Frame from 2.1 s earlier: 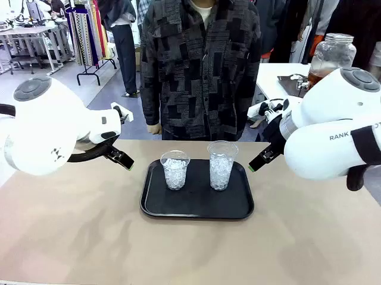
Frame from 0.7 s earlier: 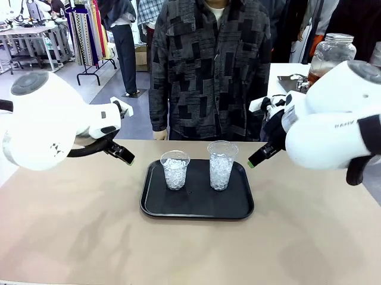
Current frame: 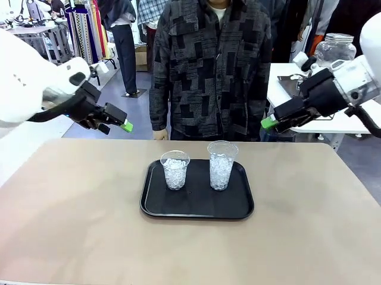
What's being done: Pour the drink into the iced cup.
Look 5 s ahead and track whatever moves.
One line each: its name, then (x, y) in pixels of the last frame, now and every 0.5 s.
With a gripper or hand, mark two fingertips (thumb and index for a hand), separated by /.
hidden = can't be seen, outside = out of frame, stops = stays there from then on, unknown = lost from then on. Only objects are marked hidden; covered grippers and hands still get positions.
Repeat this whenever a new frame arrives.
hand on the right: outside (245, 142)/(248, 146) (243, 141)/(245, 145) (246, 142)/(248, 146) (247, 142)/(249, 146) (247, 142)/(249, 146) (249, 136)/(252, 140) (255, 119)/(257, 126) (207, 111)/(205, 121) (192, 123)/(184, 137) (187, 133)/(178, 149)
robot's left gripper: (130, 129)/(110, 131) (125, 124)/(110, 135) (124, 126)/(109, 136) (118, 115)/(108, 132) (109, 113)/(107, 136) (107, 113)/(108, 139) (110, 104)/(113, 130) stops
robot's right gripper: (277, 130)/(262, 125) (272, 136)/(262, 122) (273, 139)/(262, 126) (274, 140)/(265, 120) (274, 139)/(274, 110) (274, 139)/(277, 110) (273, 134)/(276, 105) stops

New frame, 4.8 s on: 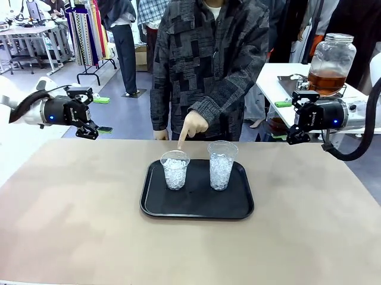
hand on the left: (168, 139)/(164, 142) (168, 138)/(164, 139) (165, 138)/(161, 140) (161, 140)/(157, 142) (158, 140)/(154, 142) (155, 140)/(151, 143) (153, 141)/(149, 144) (151, 142)/(147, 145) stops
robot's left gripper: (109, 103)/(112, 130) (109, 103)/(112, 130) (108, 105)/(113, 126) (105, 122)/(113, 131) (105, 123)/(114, 129) (117, 142)/(123, 131) (123, 149)/(128, 135) (123, 150)/(128, 136) (134, 161)/(140, 145) (145, 167)/(150, 150) (152, 173)/(156, 157)

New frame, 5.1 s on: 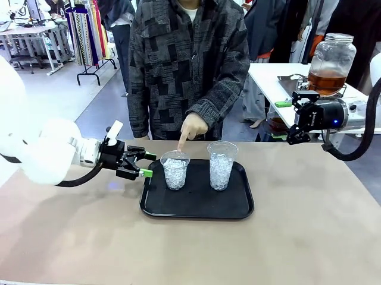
short clear plastic cup with ice: (175, 170) (175, 170) (175, 170) (175, 170) (175, 170) (175, 169) (176, 169) (177, 169) (176, 163) (172, 141) (168, 110)
hand on the right: (188, 136)/(179, 151) (208, 127)/(213, 130) outside outside outside outside outside outside outside outside (230, 135)/(244, 141)
robot's left gripper: (152, 174)/(156, 158) (157, 177)/(161, 161) (163, 177)/(167, 162) (166, 178)/(170, 163) (171, 179)/(175, 163) (175, 179)/(179, 164) (178, 181)/(182, 166) (182, 181)/(185, 169) (182, 180)/(185, 168) (179, 152)/(181, 140) (177, 120)/(178, 112)

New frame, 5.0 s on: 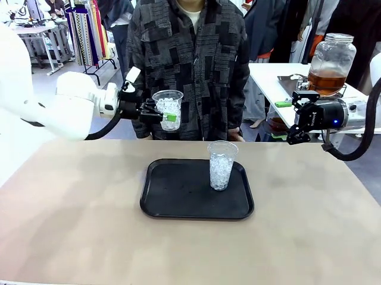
short clear plastic cup with ice: (168, 110) (168, 112) (168, 112) (168, 112) (168, 112) (168, 112) (168, 112) (168, 112) (169, 110) (170, 108) (180, 106)
hand on the left: (152, 142)/(148, 145) (152, 142)/(149, 145) (154, 141)/(150, 144) (159, 139)/(155, 142) (164, 138)/(160, 140) (168, 137)/(164, 140) (167, 137)/(163, 140) (163, 137)/(159, 140) stops
hand on the right: (230, 135)/(244, 141) (229, 92)/(248, 115) (170, 89)/(192, 101) (167, 95)/(177, 104) (165, 98)/(170, 106) (164, 99)/(169, 106) (164, 99)/(168, 106) (163, 97)/(168, 105) (164, 96)/(170, 103) (165, 95)/(171, 101) (174, 93)/(181, 99)
robot's left gripper: (177, 120)/(178, 112) (176, 121)/(177, 113) (176, 121)/(177, 113) (176, 121)/(177, 113) (176, 121)/(177, 113) (176, 121)/(177, 113) (176, 121)/(177, 113) (174, 122)/(175, 112) (161, 130)/(163, 118) (133, 149)/(137, 135) (123, 154)/(127, 140)

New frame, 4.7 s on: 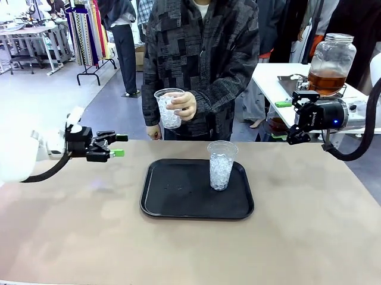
short clear plastic cup with ice: (170, 108) (186, 105) (201, 102) (232, 100) (266, 98) (288, 97) stops
hand on the left: (160, 138)/(157, 140) (164, 138)/(160, 141) (168, 139)/(163, 142) (214, 118)/(211, 119) (271, 93)/(271, 90) (307, 75)/(309, 70) (310, 73)/(313, 69) (313, 76)/(316, 73) stops
hand on the right: (165, 94)/(171, 101) (180, 92)/(188, 99) (196, 90)/(205, 96) (227, 90)/(236, 94) (263, 90)/(270, 92) (285, 90)/(292, 91) (286, 90)/(294, 91) stops

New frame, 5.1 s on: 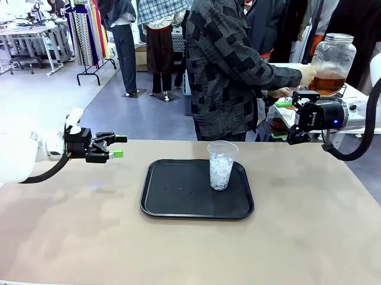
short clear plastic cup with ice: (291, 99) (291, 99) (288, 97) (285, 95) (280, 77) (295, 71) (301, 78) (301, 80) stops
hand on the left: (313, 77)/(316, 73) (313, 75)/(316, 71) (308, 75)/(311, 70) (304, 75)/(306, 70) (283, 90)/(283, 93) (272, 99)/(272, 104) (265, 106)/(264, 112) (257, 118)/(255, 124) (247, 132)/(245, 137) (234, 140)/(231, 144) (216, 138)/(213, 143)
hand on the right: (289, 91)/(295, 93) (289, 91)/(295, 93) (285, 91)/(293, 91) (282, 91)/(291, 90) (278, 74)/(287, 71) (290, 70)/(299, 66) (294, 76)/(305, 72) outside outside outside outside

